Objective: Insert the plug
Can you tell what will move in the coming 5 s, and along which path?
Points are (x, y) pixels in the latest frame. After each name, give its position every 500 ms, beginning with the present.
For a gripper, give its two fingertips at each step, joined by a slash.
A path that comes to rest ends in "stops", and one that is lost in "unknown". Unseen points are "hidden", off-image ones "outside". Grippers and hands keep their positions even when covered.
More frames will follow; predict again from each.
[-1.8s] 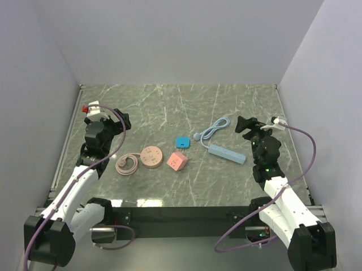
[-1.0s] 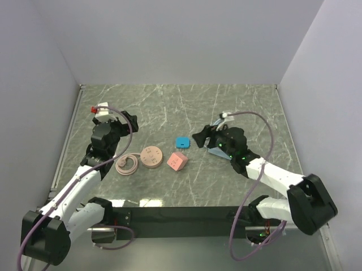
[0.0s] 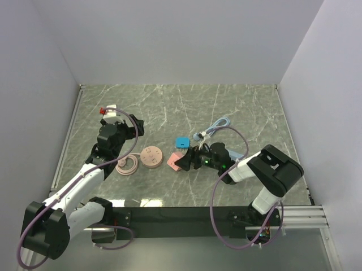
pink cube adapter: (177, 161) (178, 144) (178, 132) (178, 139) (178, 141) (177, 138) (179, 138) (179, 136) (180, 134) (181, 132) (183, 132)
robot's left gripper: (124, 123)/(142, 121) (132, 124)/(149, 125) (151, 124)/(162, 135) (161, 132)/(168, 143) (167, 133)/(171, 143) (176, 139)/(178, 146) (178, 139)/(181, 146) (181, 139)/(185, 149) (177, 135)/(185, 146) (177, 134)/(186, 143) (178, 132)/(189, 141)
robot's right gripper: (175, 162)/(184, 158) (174, 154)/(182, 150) (178, 135)/(183, 129) (181, 140)/(181, 133) (180, 141)/(180, 135) (179, 139)/(178, 133) (182, 139)/(183, 130) (184, 140)/(189, 127) (187, 139)/(194, 127) (182, 138)/(192, 127) (178, 138)/(189, 128)

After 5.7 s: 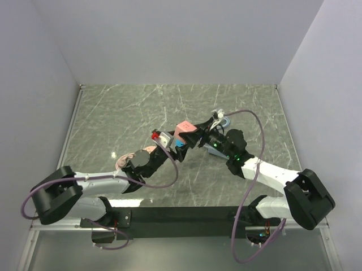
pink cube adapter: (185, 132) (195, 129) (179, 132) (177, 135) (177, 137) (178, 137) (180, 138) (183, 141) (182, 144) (180, 146) (178, 149)
round pink power socket: (152, 156) (152, 156) (152, 156) (152, 156) (152, 156) (154, 156) (164, 154) (171, 152) stops
coiled pink cable: (127, 164) (127, 164) (127, 164) (127, 164) (127, 164) (129, 163) (138, 159) (144, 156) stops
robot's left gripper: (176, 131)/(190, 142) (140, 128)/(156, 137) (132, 137)/(146, 137) (131, 144)/(145, 141) (135, 154)/(148, 150) (140, 159)/(152, 155) (150, 159)/(161, 156) (161, 153)/(172, 151) (140, 133)/(154, 132) (134, 134)/(147, 134) (135, 135)/(147, 135)
robot's right gripper: (180, 132)/(188, 126) (193, 132)/(194, 121) (176, 139)/(176, 127) (167, 143)/(171, 135) (173, 140)/(177, 131) (175, 138)/(179, 130) (176, 139)/(181, 132) (180, 142)/(187, 136) (173, 146)/(182, 139) (169, 155)/(177, 147) (171, 158)/(180, 149)

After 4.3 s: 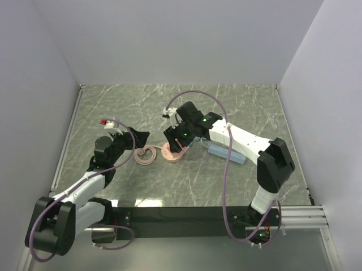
pink cube adapter: (180, 145) (179, 148) (178, 151) (178, 151) (178, 152) (177, 152) (177, 151) (177, 151) (176, 150) (175, 151) (175, 154)
robot's right gripper: (171, 151)/(180, 143) (172, 159)/(181, 150) (170, 156)/(179, 148) (170, 156)/(180, 149) (171, 155)/(181, 149) (170, 155)/(181, 149) (170, 154)/(181, 148) (170, 154)/(181, 149) (168, 152)/(180, 147) (168, 154)/(180, 148) (169, 156)/(181, 151)

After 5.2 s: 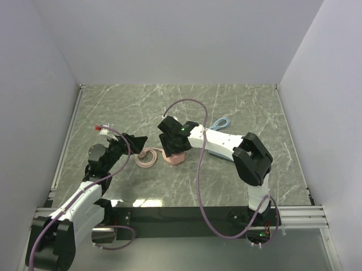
robot's left gripper: (133, 136)/(146, 137) (133, 136)/(146, 137) (133, 136)/(146, 137) (133, 136)/(146, 137) (133, 136)/(146, 137) (132, 135)/(145, 136) (134, 136)/(148, 138) (156, 148)/(173, 151) (164, 153)/(184, 155) (161, 155)/(181, 157) (161, 153)/(180, 155)
robot's right gripper: (169, 156)/(181, 152) (167, 157)/(179, 154) (165, 160)/(177, 157) (164, 162)/(177, 158) (163, 161)/(176, 158) (162, 165)/(178, 160) (169, 147)/(186, 142) (192, 121)/(209, 121) (201, 120)/(216, 120) stops

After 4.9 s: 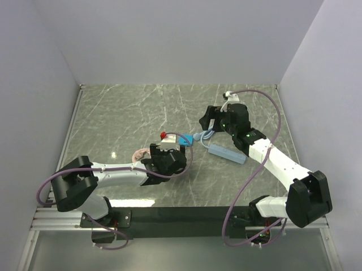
pink cube adapter: hidden hidden (172, 152) (174, 153) hidden (173, 164) (171, 164) (170, 159) stops
round pink power socket: hidden hidden (172, 152) (174, 154) hidden (176, 162) (173, 162) stops
coiled pink cable: (143, 158) (143, 155) (148, 146) (149, 145) (150, 145) (161, 145) (157, 143) stops
robot's left gripper: (161, 154)/(180, 155) (163, 149)/(179, 151) (166, 147)/(179, 155) (165, 149)/(180, 157) (165, 152)/(180, 158) (169, 157)/(178, 166) (165, 155)/(174, 164) (162, 146)/(178, 157) (156, 141)/(174, 151) stops
robot's right gripper: (200, 120)/(215, 120) (199, 122)/(214, 121) (192, 136)/(204, 131) (188, 139)/(198, 133) (188, 139)/(198, 133) (188, 140)/(198, 134) (179, 142)/(190, 137) (176, 144)/(190, 142) (177, 138)/(193, 139) (176, 141)/(192, 142) (176, 138)/(190, 138)

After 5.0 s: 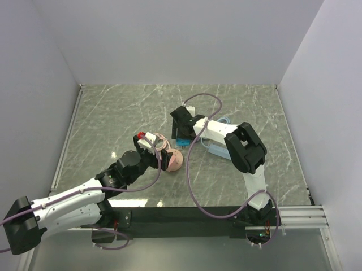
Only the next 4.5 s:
pink cube adapter: (168, 160) (166, 160) (166, 159) (168, 161) (172, 160) (177, 159) (180, 158) stops
round pink power socket: (172, 160) (172, 160) (172, 159) (172, 160) (177, 159) (184, 158) stops
coiled pink cable: (158, 143) (158, 143) (157, 143) (157, 143) (163, 141) (177, 138) (180, 137) stops
blue square plug adapter: (183, 140) (189, 139) (193, 131) (192, 135) (191, 136) (192, 141) (193, 142) (184, 138) (176, 137) (174, 138)
robot's left gripper: (154, 143)/(172, 152) (158, 148)/(175, 158) (160, 152)/(177, 161) (164, 156)/(175, 163) (169, 154)/(179, 162) (176, 152)/(182, 163) (176, 146)/(185, 163) (173, 136)/(186, 153) (169, 136)/(183, 150) (172, 136)/(182, 144)
robot's right gripper: (176, 137)/(190, 138) (182, 137)/(195, 137) (187, 128)/(198, 127) (185, 131)/(194, 128) (185, 135)/(192, 130) (188, 141)/(192, 134) (189, 144)/(192, 136) (183, 137)/(188, 130) (172, 136)/(177, 128) (169, 139)/(175, 132)

